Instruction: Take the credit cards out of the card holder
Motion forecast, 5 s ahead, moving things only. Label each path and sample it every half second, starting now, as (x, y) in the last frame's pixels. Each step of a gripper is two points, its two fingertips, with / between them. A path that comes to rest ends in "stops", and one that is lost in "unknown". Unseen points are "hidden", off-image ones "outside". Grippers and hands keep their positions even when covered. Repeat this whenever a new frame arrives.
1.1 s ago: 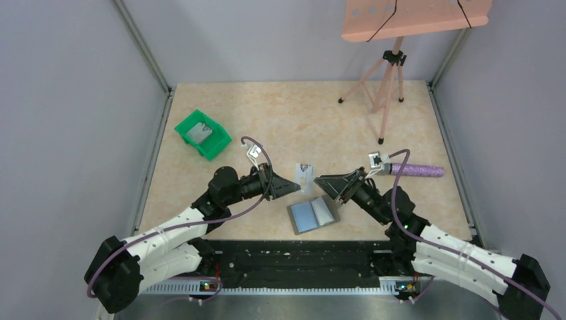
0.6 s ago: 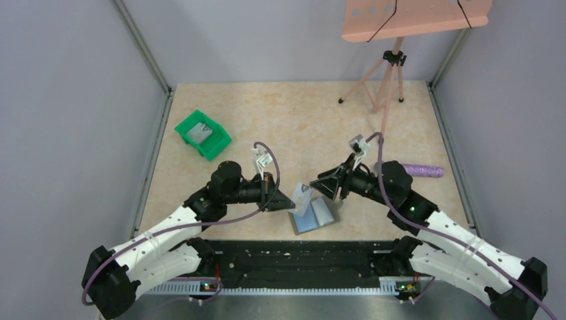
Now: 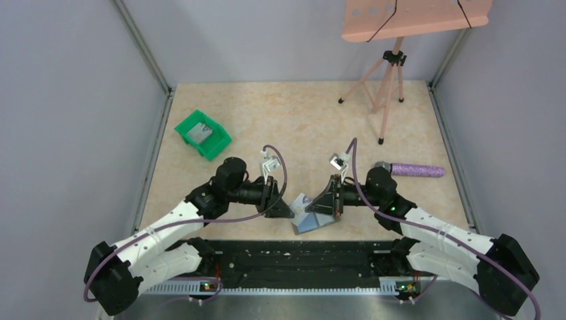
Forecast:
silver credit card: (300, 208) (306, 184) (313, 176) (313, 174) (294, 158) (248, 135) (204, 131) (199, 133) stops
robot's left gripper: (292, 212)/(294, 215) (289, 186)/(296, 190) (294, 179)/(299, 181) (301, 179)/(301, 179) (289, 165)/(289, 165) (241, 138)/(241, 138) (199, 133)/(199, 133) (195, 138)/(195, 138) (189, 130)/(189, 130) stops
robot's right gripper: (305, 208)/(305, 208) (311, 184)/(311, 184) (322, 177)/(322, 177) (319, 178)/(319, 178) (320, 181)/(321, 181) (315, 184)/(326, 182) (315, 188)/(328, 184) (312, 187)/(327, 182) stops

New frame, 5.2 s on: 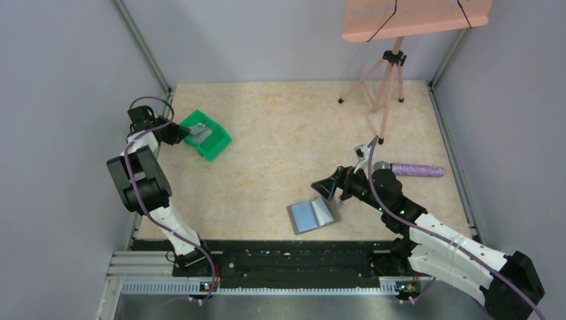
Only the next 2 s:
robot's left gripper: (188, 132)/(189, 129) (186, 129)/(190, 121) (213, 123)/(220, 116) (257, 163)/(275, 160) (250, 163)/(267, 169)
robot's right gripper: (313, 183)/(328, 179) (313, 183)/(329, 178) (316, 189)/(336, 187) (331, 174)/(354, 172) (337, 166)/(359, 164)

